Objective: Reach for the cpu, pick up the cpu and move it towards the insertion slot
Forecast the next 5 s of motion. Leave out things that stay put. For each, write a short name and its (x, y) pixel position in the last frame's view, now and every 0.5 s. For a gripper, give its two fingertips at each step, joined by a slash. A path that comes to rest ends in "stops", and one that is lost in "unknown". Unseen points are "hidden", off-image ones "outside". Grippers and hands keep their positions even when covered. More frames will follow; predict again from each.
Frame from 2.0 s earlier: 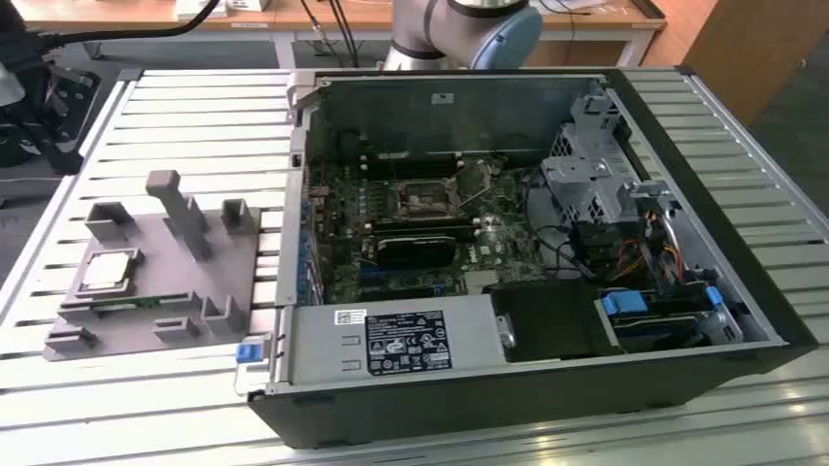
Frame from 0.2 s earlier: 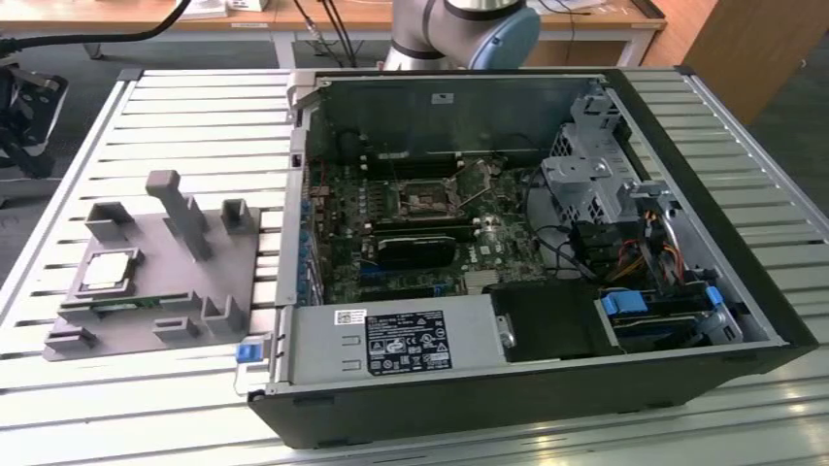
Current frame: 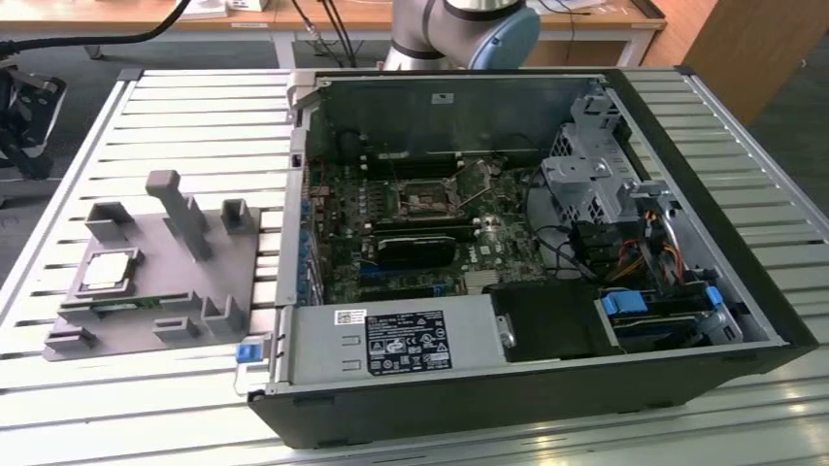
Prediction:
gripper: (47, 167)/(46, 167) (52, 170)/(44, 170) (67, 172)/(33, 174) (83, 177)/(24, 180) (95, 182)/(16, 186) (98, 187)/(14, 192) (102, 194)/(18, 198) (106, 200)/(24, 204) (109, 204)/(29, 209) (112, 206)/(31, 211) (113, 209)/(34, 214)

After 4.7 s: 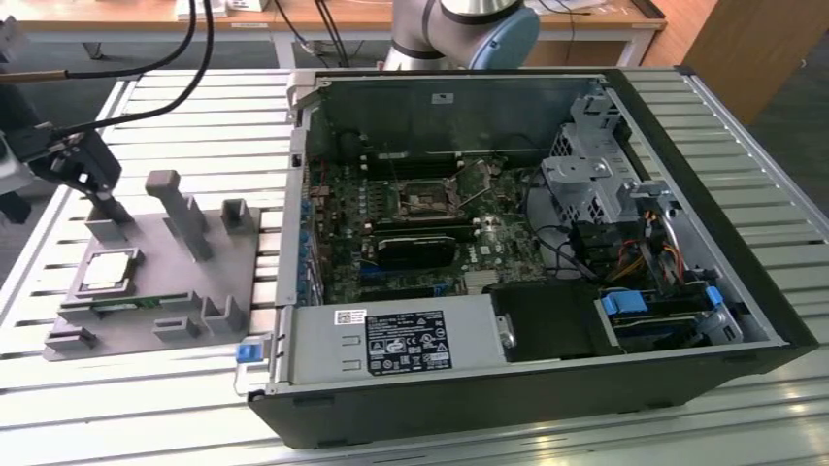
gripper: (112, 207)/(32, 212) (114, 210)/(35, 214) (116, 212)/(37, 217) (117, 214)/(39, 219) (119, 216)/(41, 220) (120, 218)/(43, 223) (122, 220)/(45, 225) (124, 223)/(48, 228) (127, 226)/(51, 231) (130, 231)/(56, 236) (130, 239)/(56, 244)

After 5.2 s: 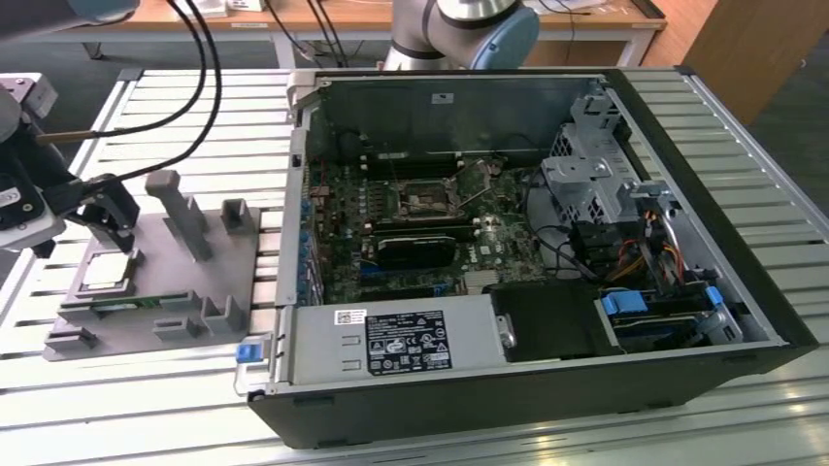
gripper: (130, 242)/(57, 247) (133, 247)/(60, 253) (134, 252)/(63, 257) (136, 256)/(66, 262) (138, 261)/(69, 266) (137, 264)/(76, 269) (139, 264)/(77, 269) (140, 265)/(80, 269) stops

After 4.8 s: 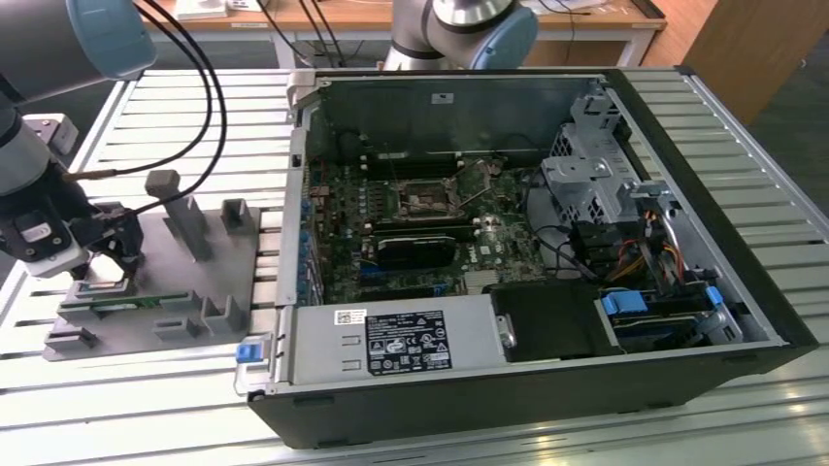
silver square CPU: (106, 271) (106, 271) (106, 271) (106, 271) (106, 270) (105, 269) (103, 268) (101, 266) (97, 261) (94, 258) (91, 256)
gripper: (138, 265)/(85, 270) (133, 266)/(87, 270) (133, 266)/(87, 270) (131, 267)/(92, 270) (131, 267)/(92, 270) (131, 266)/(92, 270) (131, 266)/(91, 269) (128, 263)/(88, 266) (125, 259)/(84, 262) (122, 256)/(81, 259) (120, 253)/(79, 256)

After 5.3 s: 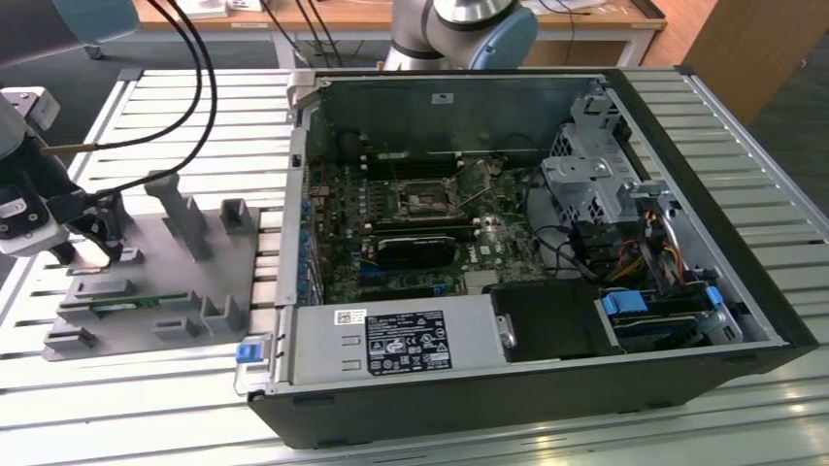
silver square CPU: (89, 254) (88, 252) (85, 249) (82, 246) (79, 244) (77, 241) (74, 239) (71, 235) (68, 231) (64, 227) (60, 223)
gripper: (119, 252)/(78, 255) (118, 250)/(76, 253) (115, 247)/(74, 250) (113, 245)/(71, 248) (111, 242)/(69, 245) (109, 239)/(66, 242) (107, 237)/(63, 240) (103, 232)/(60, 235) (101, 230)/(57, 233) (97, 225)/(53, 228) (93, 220)/(48, 223)

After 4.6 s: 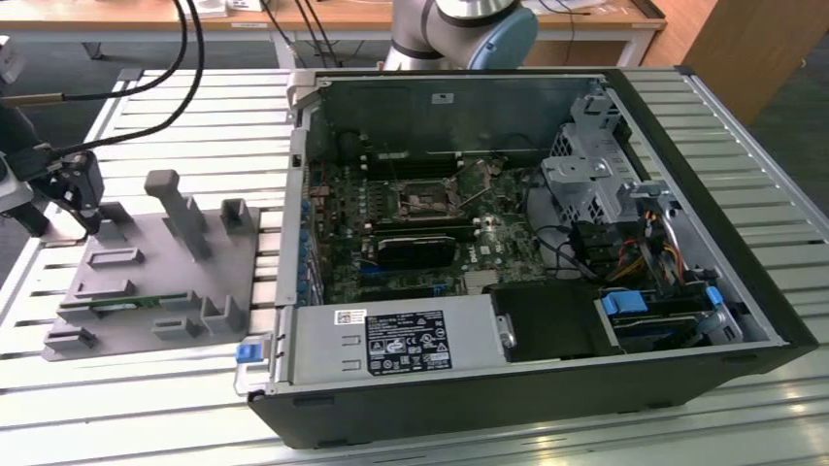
silver square CPU: (64, 227) (59, 222) (55, 217) (51, 213) (47, 209) (44, 206) (42, 203) (38, 200) (33, 194) (28, 189) (23, 183)
gripper: (97, 224)/(52, 227) (92, 219)/(47, 222) (88, 214)/(42, 217) (84, 208)/(37, 211) (81, 204)/(33, 207) (79, 202)/(31, 205) (77, 200)/(29, 203) (76, 198)/(27, 201) (73, 195)/(24, 198) (69, 190)/(19, 193) (61, 180)/(10, 183)

